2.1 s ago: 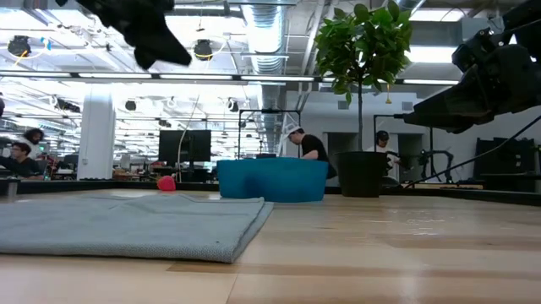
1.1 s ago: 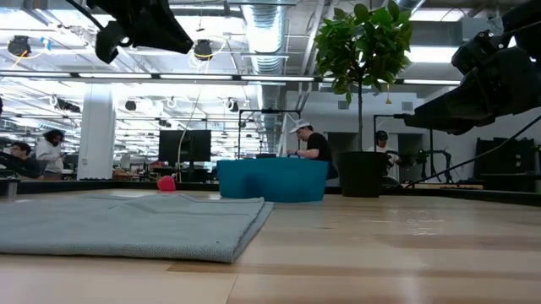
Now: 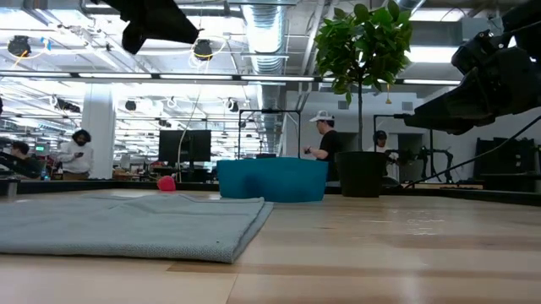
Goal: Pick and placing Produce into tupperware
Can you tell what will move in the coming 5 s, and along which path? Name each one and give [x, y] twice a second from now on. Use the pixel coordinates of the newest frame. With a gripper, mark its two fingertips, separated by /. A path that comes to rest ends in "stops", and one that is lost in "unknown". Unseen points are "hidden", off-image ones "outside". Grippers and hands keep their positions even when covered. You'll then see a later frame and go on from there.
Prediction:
teal plastic container: [272, 180] [272, 180] [272, 180] [272, 180] [272, 180] [270, 180] [261, 179] stops
robot's left gripper: [195, 41]/[197, 36] [199, 32]/[201, 27] [207, 84]/[210, 84] [242, 147]/[245, 145] [246, 166]/[248, 166] [245, 166]/[252, 166] [237, 135]/[244, 139] [195, 132]/[202, 137] [161, 136]/[163, 145] [140, 159]/[135, 165] [154, 161]/[149, 168]

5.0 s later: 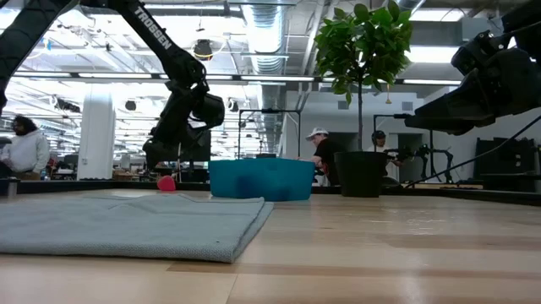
red toy strawberry: [167, 183] [167, 183] [167, 183] [166, 183] [159, 183] [136, 181] [127, 183] stops
robot's left gripper: [154, 161]/[149, 168] [154, 165]/[149, 171] [155, 170]/[151, 176] [144, 182]/[142, 184] [143, 171]/[143, 171] [156, 146]/[156, 146] [157, 155]/[157, 157] [144, 157]/[148, 161] [139, 163]/[143, 167] [132, 175]/[135, 179] [140, 178]/[140, 178]

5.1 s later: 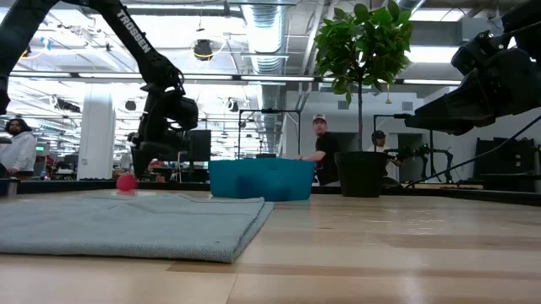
red toy strawberry: [127, 183] [135, 181] [178, 141] [187, 71] [167, 16] hidden [161, 0] [182, 49] [209, 104] [237, 130] [244, 155]
robot's left gripper: [137, 177]/[137, 177] [145, 173]/[145, 173] [182, 133]/[182, 133] [199, 57]/[199, 57] [174, 8]/[174, 8] outside outside [174, 31]/[174, 31] [203, 82]/[203, 82] [234, 111]/[234, 111] [246, 139]/[246, 139]

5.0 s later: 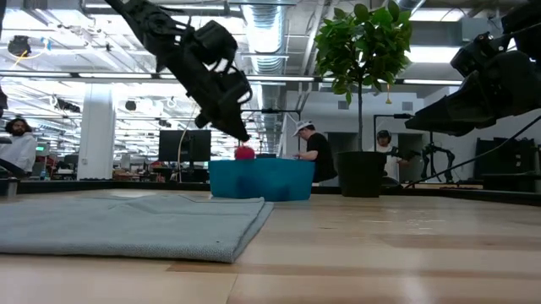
robot's left gripper: [246, 139]/[246, 139] [248, 144]/[248, 143] [265, 123]/[267, 121] [250, 22]/[250, 17] outside outside [112, 17]/[101, 11] [123, 52]/[116, 47] [139, 71]/[135, 69] [133, 71]/[128, 69] [133, 71]/[128, 69]
robot's right gripper: [418, 117]/[408, 126] [418, 118]/[408, 126] [418, 119]/[408, 127] [418, 119]/[408, 127] [417, 116]/[407, 126] [451, 48]/[417, 70] [468, 37]/[431, 60] [447, 55]/[423, 72] [443, 60]/[421, 74] [442, 67]/[419, 77] [442, 65]/[420, 80]

